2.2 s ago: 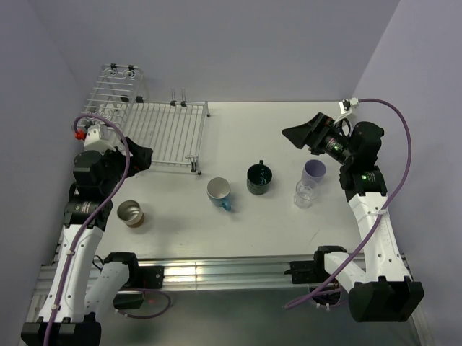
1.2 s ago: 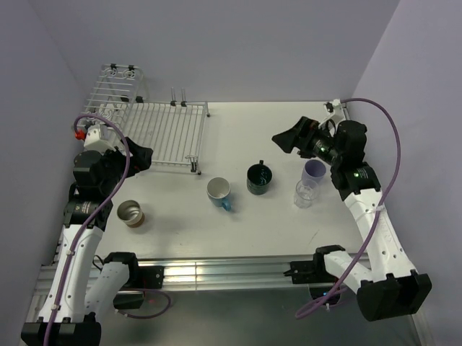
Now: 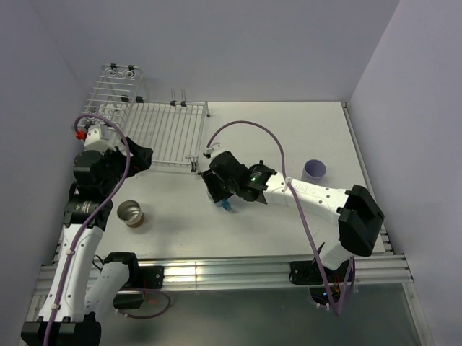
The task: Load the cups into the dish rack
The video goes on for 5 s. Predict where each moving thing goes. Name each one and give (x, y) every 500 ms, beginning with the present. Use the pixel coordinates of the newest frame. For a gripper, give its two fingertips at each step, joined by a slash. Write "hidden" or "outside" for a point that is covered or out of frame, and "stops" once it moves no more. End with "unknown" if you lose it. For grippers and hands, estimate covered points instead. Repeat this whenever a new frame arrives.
light blue flower mug: (219, 193) (219, 193) (219, 193) (219, 187) (217, 151) (212, 139) (208, 129) (209, 130) (209, 129) (206, 118) (184, 99)
robot's left gripper: (127, 157)/(150, 150) (128, 158)/(150, 150) (128, 158)/(150, 150) (131, 158)/(154, 151) (154, 140)/(172, 136) (189, 130)/(201, 130) (197, 127)/(206, 128) (203, 129)/(210, 130) (204, 130)/(211, 130) (195, 120)/(206, 119) (172, 84)/(192, 78)
robot's right gripper: (211, 193)/(224, 186) (209, 196)/(220, 188) (208, 197)/(215, 193) (212, 196)/(212, 196) (218, 140)/(218, 140) (219, 128)/(219, 128) (219, 120)/(219, 120) (221, 122)/(221, 122) (227, 118)/(227, 118) (239, 118)/(245, 121) (251, 128)/(262, 131)

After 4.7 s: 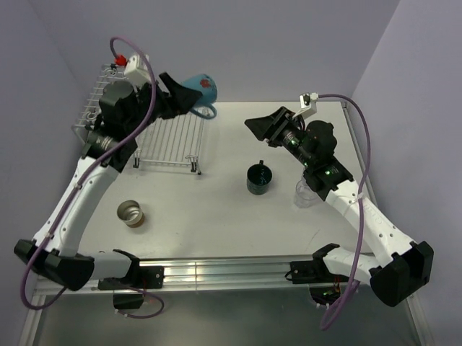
light blue flower mug: (199, 94) (177, 102) (165, 108) (160, 111) stops
robot's left gripper: (182, 96)/(199, 93) (168, 97)/(187, 92) (149, 103)/(167, 98) (147, 112)/(165, 108) (146, 115)/(164, 111) (147, 115)/(164, 111) (147, 114)/(166, 110) (149, 115)/(168, 111) (148, 111)/(171, 107) (153, 106)/(177, 102) (119, 101)/(149, 89)
robot's right gripper: (246, 120)/(255, 124) (251, 130)/(263, 133) (249, 136)/(262, 137) (247, 138)/(259, 140) (242, 140)/(254, 141) (241, 141)/(253, 143) (240, 142)/(252, 143) (240, 142)/(252, 143) (241, 142)/(253, 143) (243, 142)/(256, 143) (190, 170)/(204, 164)

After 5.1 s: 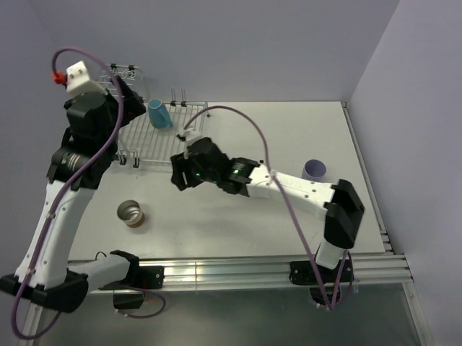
cream and brown steel cup: (131, 213) (131, 213) (131, 213) (131, 214) (134, 215) (153, 205) (192, 150) (204, 142) (203, 136) (203, 133) (204, 131)
robot's left gripper: (106, 108)/(136, 93) (105, 131)/(134, 117) (104, 137)/(132, 123) (107, 139)/(136, 126) (109, 140)/(137, 127) (115, 136)/(142, 123) (154, 117)/(177, 111) (178, 118)/(195, 119) (187, 125)/(202, 130) (190, 131)/(203, 137) (194, 132)/(205, 136)
robot's right gripper: (172, 181)/(185, 174) (134, 205)/(147, 196) (131, 211)/(143, 203) (130, 210)/(140, 204) (138, 211)/(139, 210) (158, 193)/(158, 192) (199, 152)/(199, 152) (205, 139)/(205, 140) (201, 134)/(201, 134) stops

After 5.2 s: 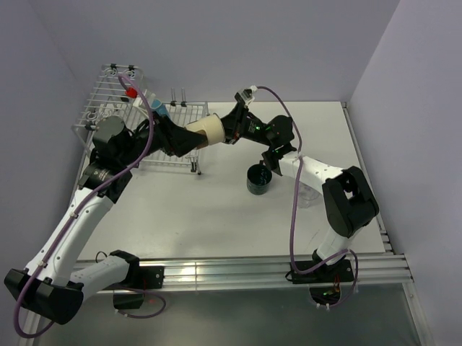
cream and brown steel cup: (205, 131) (198, 113) (186, 89) (183, 88) (183, 105) (183, 109) (183, 109) stops
robot's left gripper: (194, 132)/(205, 136) (188, 121)/(201, 125) (167, 79)/(187, 75) (170, 98)/(189, 96) (171, 109)/(189, 108) (172, 112)/(190, 112) (171, 114)/(189, 114) (170, 113)/(188, 113) (169, 112)/(187, 111) (169, 111)/(188, 111) (171, 113)/(191, 113)
robot's right gripper: (203, 128)/(202, 130) (222, 122)/(220, 127) (244, 121)/(245, 126) (245, 132)/(253, 133) (246, 141)/(255, 142) (246, 147)/(255, 148) (244, 149)/(253, 150) (242, 151)/(252, 152) stops

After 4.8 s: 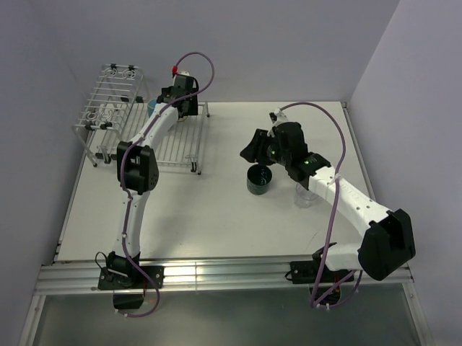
dark green mug: (259, 178) (259, 178) (259, 178) (259, 178) (259, 179) (258, 181) (251, 170) (248, 134) (238, 131) (236, 136) (238, 135)
robot's left gripper: (170, 112)/(190, 112) (172, 116)/(191, 116) (169, 104)/(189, 103) (173, 100)/(194, 99) (184, 105)/(208, 103) (179, 117)/(203, 115) (188, 130)/(210, 128) (202, 120)/(215, 120) (207, 122)/(218, 124) (209, 123)/(218, 126) (221, 126)/(234, 129)
robot's right gripper: (241, 154)/(250, 155) (241, 154)/(250, 155) (241, 155)/(251, 156) (255, 162)/(265, 163) (249, 179)/(259, 178) (247, 183)/(250, 182) (242, 167)/(242, 167) (243, 136)/(243, 136) (243, 124)/(243, 124) stops

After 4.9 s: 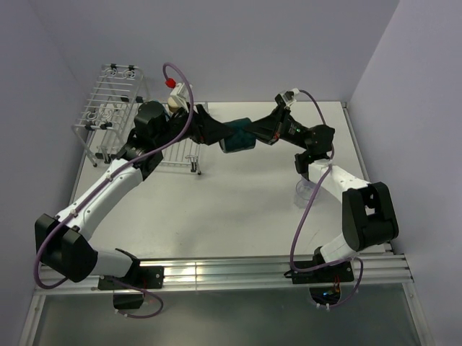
dark green mug: (238, 136) (238, 135) (240, 137) (245, 143) (246, 146) (247, 148) (250, 148) (253, 133) (254, 128) (251, 129) (247, 132)
robot's left gripper: (221, 126)/(233, 130) (223, 125)/(235, 130) (228, 126)/(237, 132) (230, 125)/(236, 131) (233, 133)/(236, 137) (237, 144)/(237, 146) (243, 145)/(240, 150) (256, 165)/(253, 171) (252, 161)/(253, 165) (248, 151)/(248, 154) (249, 146)/(249, 150)
robot's right gripper: (243, 127)/(243, 127) (243, 126)/(243, 126) (245, 129)/(245, 129) (252, 141)/(252, 141) (254, 147)/(254, 147) (255, 150)/(255, 150) (259, 153)/(259, 153) (261, 137)/(261, 137) (260, 136)/(260, 135) (259, 139)/(259, 138) (253, 143)/(253, 143)

